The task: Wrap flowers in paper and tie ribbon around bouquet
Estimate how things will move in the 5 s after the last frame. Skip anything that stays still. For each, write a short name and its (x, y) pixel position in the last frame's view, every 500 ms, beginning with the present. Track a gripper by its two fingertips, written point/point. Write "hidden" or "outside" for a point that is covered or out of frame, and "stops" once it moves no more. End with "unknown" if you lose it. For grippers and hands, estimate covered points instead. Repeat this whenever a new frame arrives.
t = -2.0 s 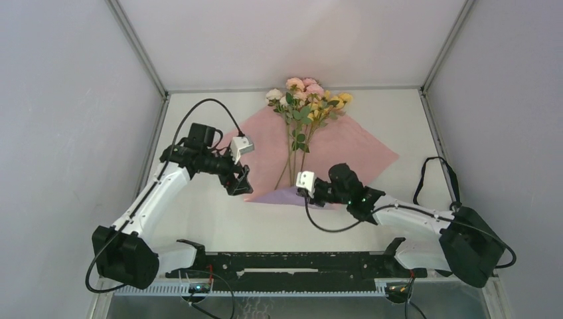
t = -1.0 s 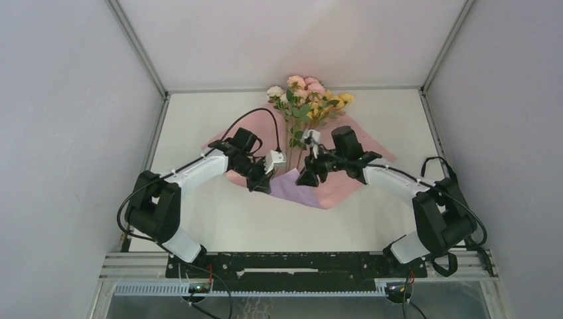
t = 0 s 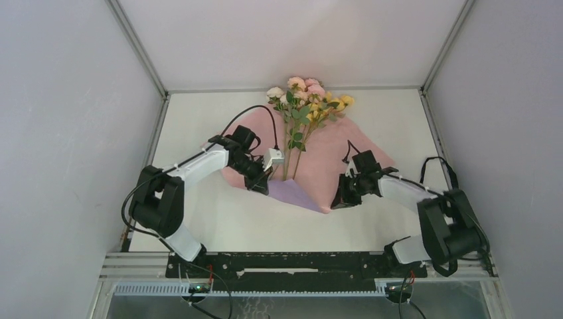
robot's left gripper: (268, 193)/(268, 193) (266, 188)/(266, 188) (265, 183)/(265, 183) (251, 174)/(256, 187) (252, 182)/(255, 193) (258, 190)/(258, 190) (257, 192)/(257, 192) (255, 191)/(256, 192) (260, 174)/(263, 179) (265, 188)/(268, 190) (253, 190)/(256, 192)
robot's right gripper: (331, 207)/(331, 207) (304, 200)/(318, 190) (311, 198)/(311, 198) (315, 193)/(315, 193) (318, 191)/(318, 191) (323, 194)/(323, 194) (328, 176)/(330, 176) (302, 195)/(302, 195) (301, 194)/(301, 194) (304, 194)/(304, 194) (322, 196)/(322, 196)

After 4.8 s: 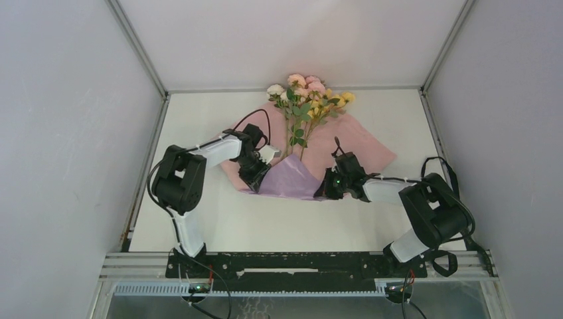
robot's left gripper: (254, 189)/(257, 192) (252, 181)/(256, 186) (283, 181)/(287, 185) stops
robot's right gripper: (316, 195)/(316, 195) (325, 197)/(325, 197) (329, 198)/(329, 198) (366, 178)/(372, 185) (365, 176)/(370, 184) (358, 173)/(363, 180) (343, 185)/(352, 191) (316, 204)/(324, 212) (316, 191)/(321, 198) (321, 193)/(327, 199) (333, 196)/(334, 197)

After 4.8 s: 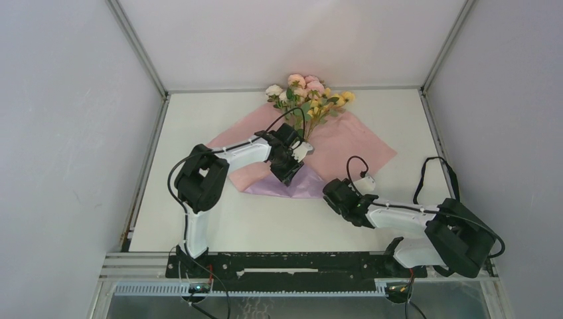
pink and purple wrapping paper: (299, 152) (296, 150) (293, 148) (297, 148) (302, 151) (302, 152) (293, 150) (282, 149) (277, 147) stops
robot's left gripper: (285, 181)/(289, 185) (286, 180)/(290, 185) (285, 178)/(290, 183) (286, 178)/(290, 183) (286, 178)/(291, 183) (286, 178)/(291, 183) (286, 178)/(291, 182) (287, 177)/(292, 182) (281, 171)/(291, 177) (262, 137)/(276, 138) (292, 150)/(304, 152)
robot's right gripper: (329, 194)/(333, 199) (335, 198)/(335, 198) (331, 181)/(331, 181) (325, 188)/(330, 189) (316, 193)/(325, 201) (321, 194)/(321, 194) (320, 188)/(320, 188) (310, 183)/(310, 183) (300, 192)/(300, 192) stops

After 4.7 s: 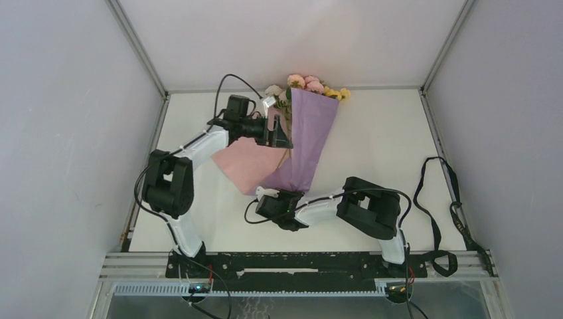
pink and purple wrapping paper: (277, 145) (276, 148) (275, 150) (274, 152) (274, 154) stops
robot's left gripper: (280, 144)/(292, 146) (299, 148)/(300, 148) (279, 159)/(279, 159) (277, 163)/(277, 163) (278, 163)/(278, 163) (277, 163)/(277, 163) (277, 165)/(277, 165) stops
robot's right gripper: (299, 192)/(299, 192) (299, 192)/(299, 192) (299, 195)/(300, 190) (290, 210)/(292, 201) (295, 186)/(295, 186) (317, 211)/(317, 211) (297, 163)/(297, 163) (328, 157)/(328, 157) (311, 125)/(311, 125) (334, 121)/(334, 121) (287, 172)/(287, 172)

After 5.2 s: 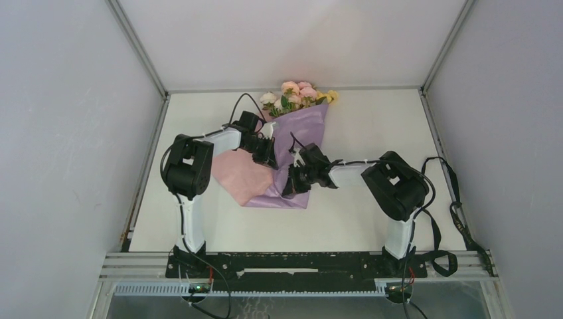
robot's left gripper: (278, 168)/(278, 168) (270, 167)/(272, 168) (272, 201)/(273, 202) (263, 201)/(263, 201) (246, 212)/(246, 212) (221, 176)/(233, 177) (212, 186)/(226, 177) (228, 179)/(236, 173) (233, 189)/(242, 180) (242, 192)/(252, 182) (241, 196)/(251, 187)

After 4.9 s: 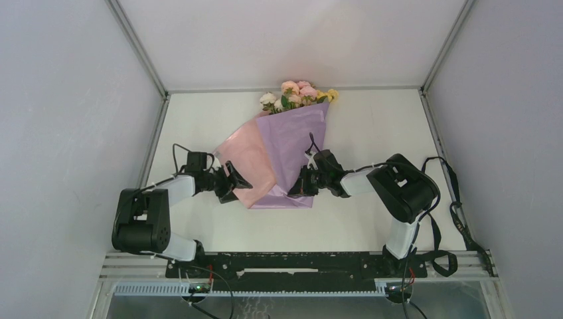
pink and purple wrapping paper: (275, 158) (283, 154) (292, 150) (299, 147) (295, 149) (293, 151) (293, 153) (294, 156) stops
robot's left gripper: (241, 196)/(251, 186) (241, 187)/(241, 187) (259, 165)/(259, 165) (293, 159)/(293, 159) (298, 160)/(298, 160) (296, 169)/(296, 169) (296, 169)/(296, 169) (308, 171)/(308, 171) (297, 186)/(297, 186) stops
robot's right gripper: (290, 193)/(290, 193) (291, 193)/(291, 193) (289, 192)/(289, 192) (285, 192)/(285, 192) (289, 197)/(289, 197) (300, 194)/(300, 194) (312, 175)/(320, 179) (297, 184)/(297, 184) (308, 179)/(311, 182) (327, 154)/(334, 162) (312, 149)/(312, 149)

